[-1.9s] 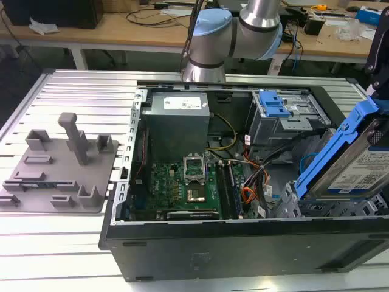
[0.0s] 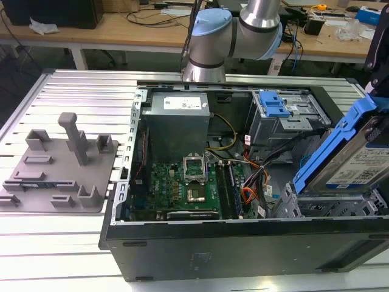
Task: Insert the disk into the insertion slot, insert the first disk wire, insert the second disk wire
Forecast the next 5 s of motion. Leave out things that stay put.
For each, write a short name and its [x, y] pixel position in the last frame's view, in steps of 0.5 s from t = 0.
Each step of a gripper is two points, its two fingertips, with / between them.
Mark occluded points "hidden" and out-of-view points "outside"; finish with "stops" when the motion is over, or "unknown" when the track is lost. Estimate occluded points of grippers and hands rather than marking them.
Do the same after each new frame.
hard disk in blue caddy: [367, 146] [367, 144] [368, 145] [371, 145] [373, 145] [373, 145] [372, 142] [371, 140] [370, 139] stops
gripper: [365, 120]/[380, 139] [364, 119]/[378, 138] [365, 119]/[379, 138] [369, 119]/[383, 138] [369, 119]/[384, 138] [369, 119]/[384, 138] [368, 117]/[382, 135] [366, 114]/[380, 132] [365, 112]/[378, 130] [364, 113]/[377, 130] [362, 112]/[375, 129]

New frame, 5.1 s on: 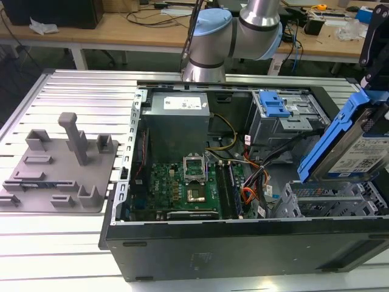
hard disk in blue caddy: [368, 138] [365, 138] [363, 139] [361, 141] [361, 142] [360, 143] [360, 144] [360, 145] [359, 147] [357, 149] [355, 152]
gripper: [361, 112]/[374, 129] [357, 112]/[370, 129] [355, 114]/[368, 131] [354, 117]/[365, 133] [353, 118]/[364, 134] [353, 118]/[364, 135] [353, 120]/[365, 136] [353, 121]/[365, 138] [352, 123]/[364, 140] [351, 126]/[362, 142] [350, 128]/[360, 145]

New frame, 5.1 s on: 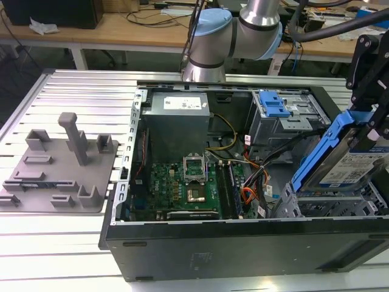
hard disk in blue caddy: [355, 153] [352, 156] [349, 160] [346, 164] [338, 173] [328, 186] [319, 199] [312, 209] stops
gripper: [349, 129]/[360, 146] [346, 133]/[356, 150] [344, 136]/[355, 153] [341, 141]/[351, 157] [337, 146]/[346, 163] [333, 152]/[342, 169] [330, 145]/[347, 176] stops

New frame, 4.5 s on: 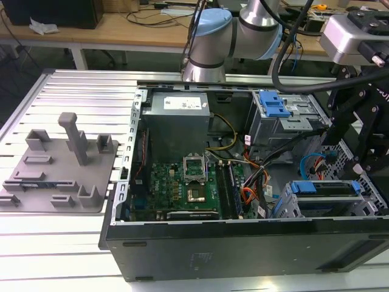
gripper: [330, 145]/[347, 176] [329, 143]/[346, 174] [332, 151]/[354, 179] [336, 155]/[356, 183] [332, 149]/[352, 173] [332, 135]/[352, 155] [349, 140]/[371, 159] [347, 143]/[367, 161] [342, 136]/[360, 152] [338, 135]/[349, 144] [334, 135]/[344, 144]

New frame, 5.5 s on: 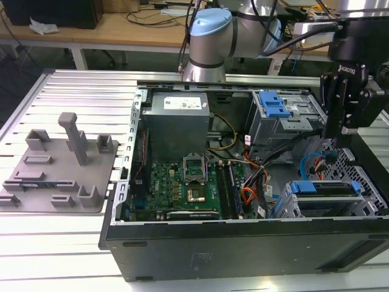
gripper: [331, 138]/[342, 146] [329, 141]/[339, 149] [329, 142]/[339, 151] [328, 145]/[338, 153] [327, 146]/[337, 155] [327, 148]/[338, 157] [326, 148]/[337, 156] [327, 149]/[338, 156] stops

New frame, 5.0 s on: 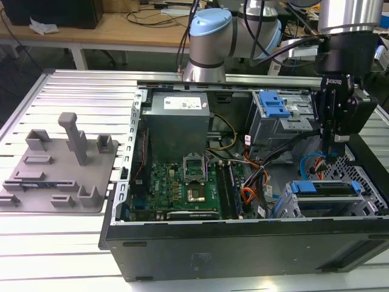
gripper: [329, 151]/[337, 155] [328, 151]/[336, 155] [329, 151]/[334, 154] [329, 152]/[333, 154] [330, 152]/[332, 153] [331, 152]/[333, 152] [326, 152]/[329, 153] [331, 153]/[333, 153] [332, 153]/[334, 154] [331, 154]/[333, 155] [334, 159]/[336, 160]

